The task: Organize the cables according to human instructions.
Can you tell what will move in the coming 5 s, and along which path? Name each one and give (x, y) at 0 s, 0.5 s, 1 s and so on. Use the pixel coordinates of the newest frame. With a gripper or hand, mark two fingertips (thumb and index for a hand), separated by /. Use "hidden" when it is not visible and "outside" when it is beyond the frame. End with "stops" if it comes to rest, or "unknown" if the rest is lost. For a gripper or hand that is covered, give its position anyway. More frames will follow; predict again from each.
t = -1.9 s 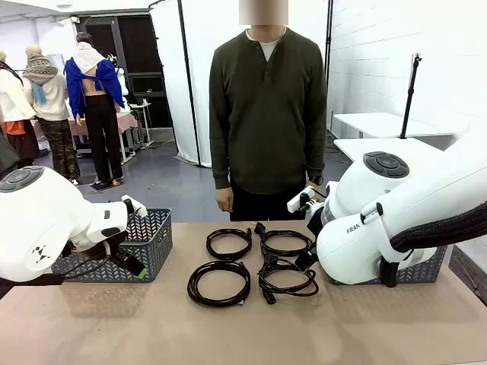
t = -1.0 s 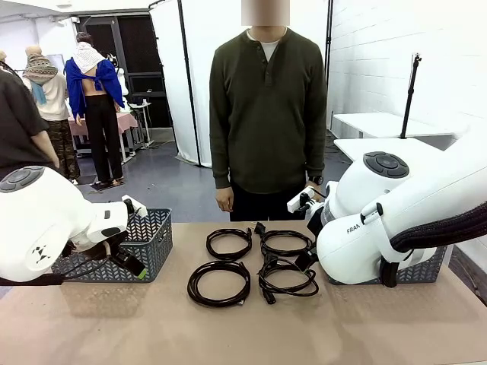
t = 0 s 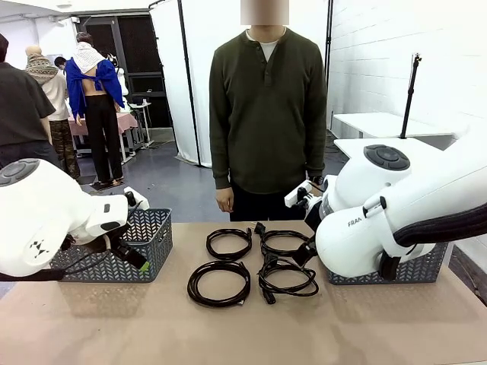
hand on the left: (231, 211)/(228, 212) (231, 211)/(228, 213) (231, 211)/(228, 213) (231, 211)/(228, 213) (231, 211)/(228, 213) (230, 212)/(226, 213) (225, 212)/(221, 214) (218, 214)/(215, 215) (211, 215)/(208, 218) (206, 217)/(203, 220) (224, 213)/(221, 215)
hand on the right: (306, 206)/(310, 209) (306, 207)/(310, 209) (306, 207)/(310, 209) (306, 207)/(310, 209) (306, 207)/(310, 209) (310, 207)/(314, 210) (321, 204)/(332, 206) (327, 202)/(342, 204) stops
robot's left gripper: (145, 269)/(122, 253) (142, 251)/(124, 233) (126, 238)/(112, 220) (122, 234)/(108, 215) stops
robot's right gripper: (324, 247)/(299, 265) (325, 226)/(304, 243) (336, 216)/(321, 232) stops

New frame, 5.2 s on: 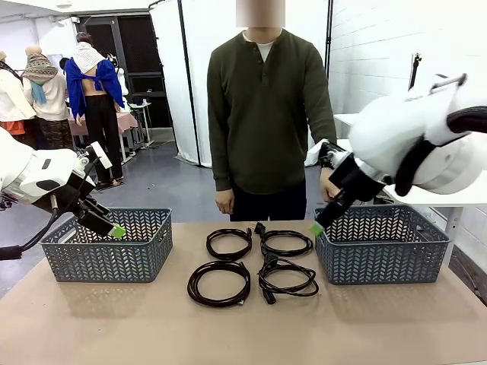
robot's right gripper: (327, 217)/(310, 232) (313, 227)/(285, 236) (299, 244)/(269, 250) (298, 246)/(268, 252) (298, 247)/(268, 252) (295, 257)/(261, 256) (293, 265)/(259, 262) (291, 273)/(258, 269) (291, 272)/(258, 268) (290, 275)/(257, 271) (289, 280)/(256, 275)

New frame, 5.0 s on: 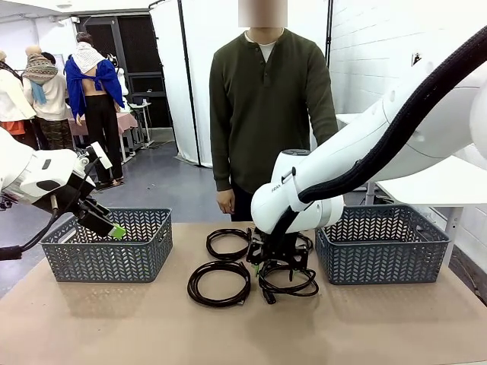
coiled black power cable: (288, 278) (288, 278) (288, 278) (288, 278) (289, 279) (288, 273) (285, 264) (282, 254) (286, 230) (294, 226) (292, 228)
hand on the right: outside (330, 199)/(344, 205) (330, 199)/(344, 205) (330, 199)/(345, 205) (330, 199)/(345, 206) (329, 198)/(343, 204) (328, 197)/(340, 201) (326, 195)/(338, 198) (312, 203)/(316, 205) stops
robot's right gripper: (289, 280)/(256, 275) (287, 280)/(255, 275) (289, 282)/(256, 278) (287, 284)/(255, 281) (278, 283)/(257, 282) (267, 283)/(261, 283) (264, 279)/(259, 279) (258, 258)/(253, 258) (271, 240)/(266, 242) (280, 236)/(276, 238) (279, 238)/(274, 240)

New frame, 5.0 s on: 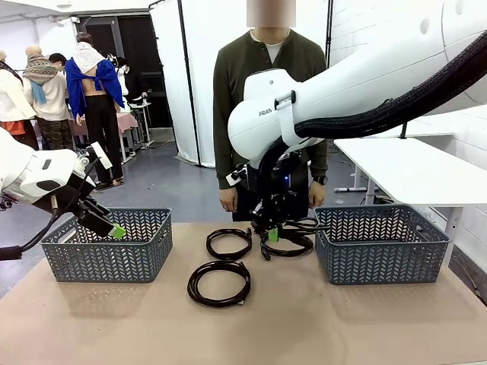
coiled black power cable: (292, 228) (311, 212) (338, 208) (364, 205) (373, 206) (377, 208) (381, 211) (376, 214) (376, 216) (371, 218) (371, 252)
robot's right gripper: (279, 238)/(274, 240) (304, 222)/(300, 225) (337, 213)/(335, 216) (363, 214)/(363, 217) (384, 217)/(384, 220) (383, 222)/(384, 225) (383, 222)/(384, 225) (378, 226)/(379, 229) (378, 226)/(379, 229) (372, 228)/(374, 232) (369, 218)/(373, 230)

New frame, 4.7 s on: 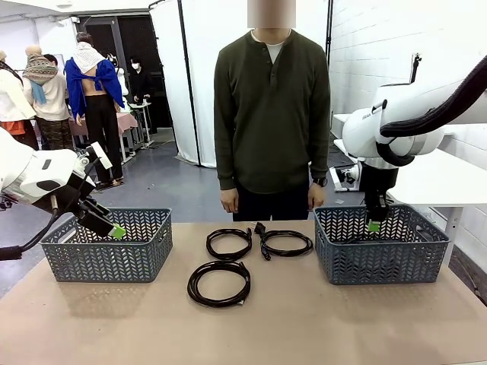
coiled black power cable: (371, 248) (372, 254) stops
hand on the left: (237, 211)/(233, 213) (237, 211)/(233, 213) (237, 211)/(233, 213) (236, 211)/(233, 213) (236, 211)/(232, 214) (236, 211)/(232, 214) (235, 211)/(231, 214) (234, 211)/(230, 214) (232, 212)/(229, 214) (227, 212)/(223, 215) (213, 212)/(209, 215)
robot's right gripper: (370, 225)/(372, 232) (367, 215)/(372, 229) (367, 216)/(374, 233) (366, 216)/(374, 233) (363, 216)/(370, 232) (335, 213)/(332, 229) (309, 223)/(301, 241) (304, 228)/(295, 247) stops

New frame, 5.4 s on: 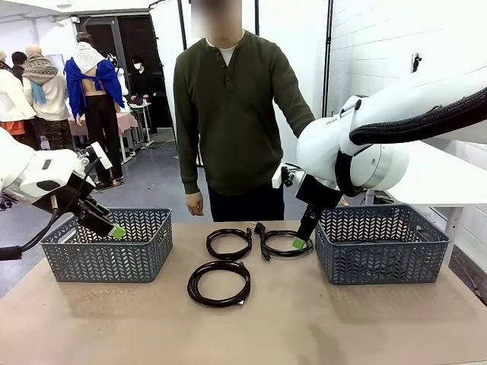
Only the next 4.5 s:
hand on the left: (202, 212)/(198, 215) (211, 213)/(207, 215) (221, 213)/(217, 216) (229, 213)/(225, 215) stops
robot's right gripper: (305, 228)/(296, 247) (305, 228)/(296, 247) (303, 223)/(291, 241) (294, 215)/(274, 226) (287, 217)/(265, 226) (284, 219)/(261, 227) (284, 219)/(261, 226) (286, 225)/(261, 230) (284, 230)/(258, 232) (284, 236)/(258, 236)

